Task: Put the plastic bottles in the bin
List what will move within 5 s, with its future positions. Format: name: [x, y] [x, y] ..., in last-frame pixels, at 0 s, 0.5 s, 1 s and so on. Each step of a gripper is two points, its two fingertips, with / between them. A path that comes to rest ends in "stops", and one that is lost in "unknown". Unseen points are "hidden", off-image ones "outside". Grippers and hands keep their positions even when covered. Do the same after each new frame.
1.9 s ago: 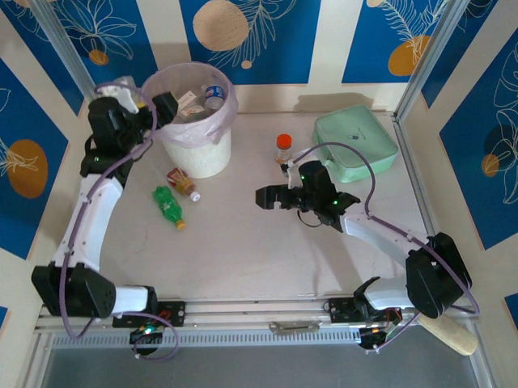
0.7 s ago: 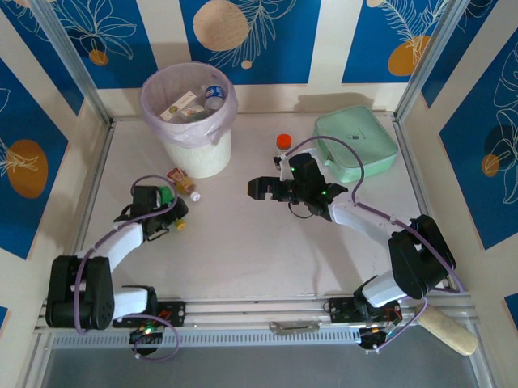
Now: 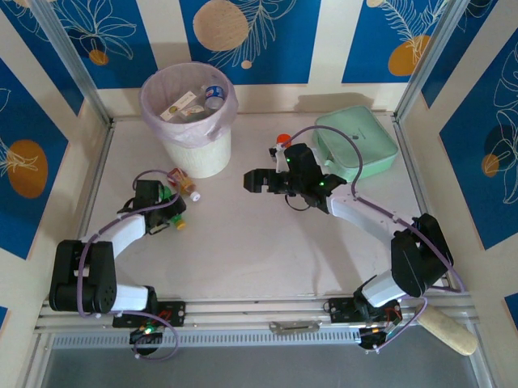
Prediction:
green plastic bottle with yellow cap: [170, 206] [166, 205] [164, 205] [157, 191] [158, 128] [165, 86] [178, 86] [184, 95] [159, 96] stops
robot's left gripper: [158, 216]/[179, 205] [158, 212]/[173, 204] [159, 214]/[174, 207] [151, 199]/[164, 192] [140, 136]/[155, 131] [167, 88]/[181, 85] [175, 94]/[189, 93] [170, 96]/[197, 93] [149, 127]/[179, 122] [147, 182]/[174, 171] [166, 194]/[188, 181]
robot's right gripper: [246, 180]/[269, 179] [247, 181]/[270, 180] [248, 181]/[271, 181] [250, 185]/[273, 184] [256, 178]/[278, 176] [261, 178]/[283, 176] [266, 179]/[288, 178] [266, 179]/[289, 178] [266, 180]/[288, 178] [259, 179]/[281, 180] [257, 180]/[279, 180]

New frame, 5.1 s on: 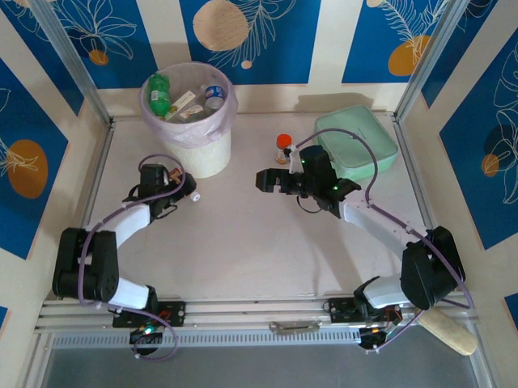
amber bottle with red label and white cap: [183, 183] [184, 180] [183, 180] [178, 180] [172, 180] [165, 178] [134, 156] [143, 91] [171, 93] [184, 95] [196, 100]
robot's left gripper: [168, 195]/[190, 182] [177, 189]/[199, 177] [172, 191]/[193, 181] [167, 193]/[187, 183] [167, 190]/[180, 183] [162, 189]/[175, 183] [131, 165]/[147, 159] [141, 103]/[158, 101] [170, 102]/[185, 101] [180, 106]/[199, 105] [160, 107]/[189, 106]
robot's right gripper: [258, 179]/[280, 179] [265, 181]/[288, 181] [266, 181]/[290, 181] [267, 181]/[290, 181] [267, 180]/[290, 180] [267, 180]/[290, 180] [264, 181]/[286, 182] [264, 181]/[286, 181] [282, 180]/[306, 183] [289, 181]/[313, 185] [299, 178]/[324, 184]

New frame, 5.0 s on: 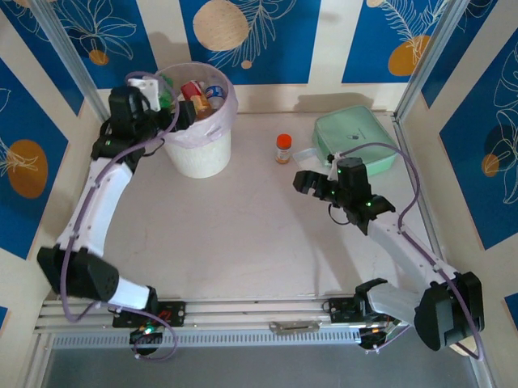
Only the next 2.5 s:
robot's left gripper: [160, 107]/[190, 106] [132, 164]/[163, 157] [138, 188]/[167, 182] [144, 186]/[173, 184] [153, 189]/[181, 190] [153, 185]/[181, 186]
robot's right gripper: [299, 178]/[323, 184] [325, 168]/[351, 175] [333, 170]/[361, 174] [336, 183]/[362, 186] [335, 178]/[362, 180] [335, 178]/[362, 180]

